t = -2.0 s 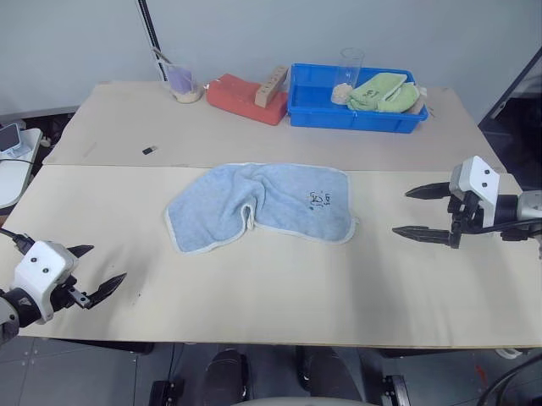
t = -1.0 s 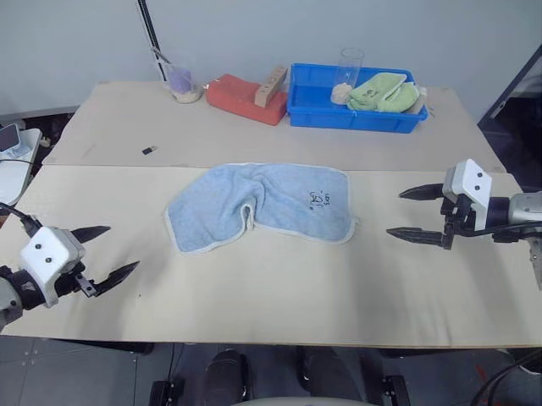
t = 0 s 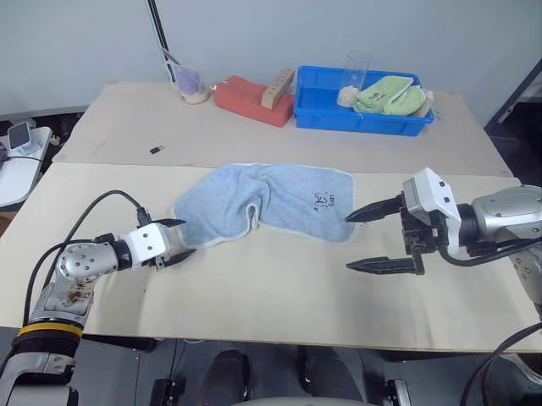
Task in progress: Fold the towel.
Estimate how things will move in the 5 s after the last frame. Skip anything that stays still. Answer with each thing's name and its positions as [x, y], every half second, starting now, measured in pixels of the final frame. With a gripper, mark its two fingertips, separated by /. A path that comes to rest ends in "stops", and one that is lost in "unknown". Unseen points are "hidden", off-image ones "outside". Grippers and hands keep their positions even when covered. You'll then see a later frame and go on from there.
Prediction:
light blue towel: [261, 204] [262, 203] [262, 202] [266, 183] [271, 150] [283, 89] [273, 213] [276, 245] [278, 233] [279, 227] [279, 226]
left gripper: [187, 222]/[196, 249] [192, 239]/[194, 246] [193, 236]/[194, 239] [182, 183]/[183, 185] [166, 96]/[167, 100] [141, 31]/[142, 35] [163, 232]/[163, 235] [152, 267]/[152, 270] [164, 210]/[164, 212] [170, 198]/[170, 201] [170, 197]/[170, 200]
right gripper: [345, 220]/[346, 265] [346, 214]/[343, 253] [338, 223]/[338, 245] [357, 182]/[356, 191] [384, 105]/[384, 110] [412, 44]/[412, 47] [388, 232]/[385, 238] [406, 277]/[403, 284] [390, 213]/[388, 217] [388, 206]/[386, 209] [382, 206]/[380, 208]

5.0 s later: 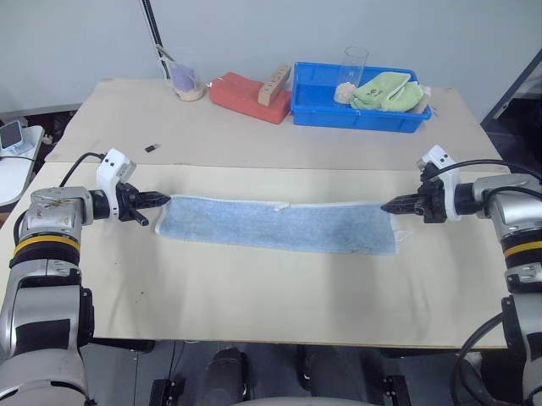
light blue towel: [279, 226] [279, 226] [279, 226] [279, 226] [303, 231] [306, 233] [295, 235] stops
left gripper: [170, 197]/[170, 200] [166, 180]/[184, 206] [249, 210]/[252, 254] [249, 218]/[252, 261] [249, 220]/[253, 263] [249, 212]/[254, 256] [241, 213]/[251, 253] [212, 214]/[237, 239] [185, 244]/[213, 234] [220, 240]/[234, 228] [241, 252]/[232, 232]
right gripper: [382, 206]/[380, 208] [416, 187]/[394, 206] [418, 245]/[387, 247] [389, 246]/[381, 242] [415, 245]/[412, 241] [372, 222]/[369, 224] [317, 231]/[313, 239] [310, 212]/[298, 241] [302, 196]/[294, 235] [310, 200]/[310, 240] [324, 198]/[324, 238]

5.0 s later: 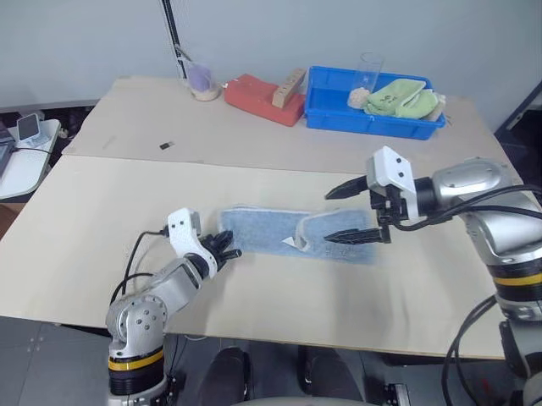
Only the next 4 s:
light blue towel: [297, 235] [326, 229] [332, 235] [329, 235] [331, 235] [330, 230] [333, 211] [342, 190] [344, 190]
left gripper: [241, 252]/[232, 232] [324, 210]/[323, 213] [350, 228]/[353, 238] [309, 200]/[321, 239] [244, 207]/[245, 256] [243, 217]/[244, 270] [245, 202]/[252, 252] [229, 198]/[240, 244] [172, 198]/[195, 234]
right gripper: [324, 198]/[324, 238] [398, 207]/[389, 248] [409, 214]/[395, 255] [399, 201]/[377, 233] [368, 212]/[348, 223] [348, 221]/[343, 219] [354, 197]/[350, 194] [371, 189]/[363, 192] [393, 183]/[373, 213]

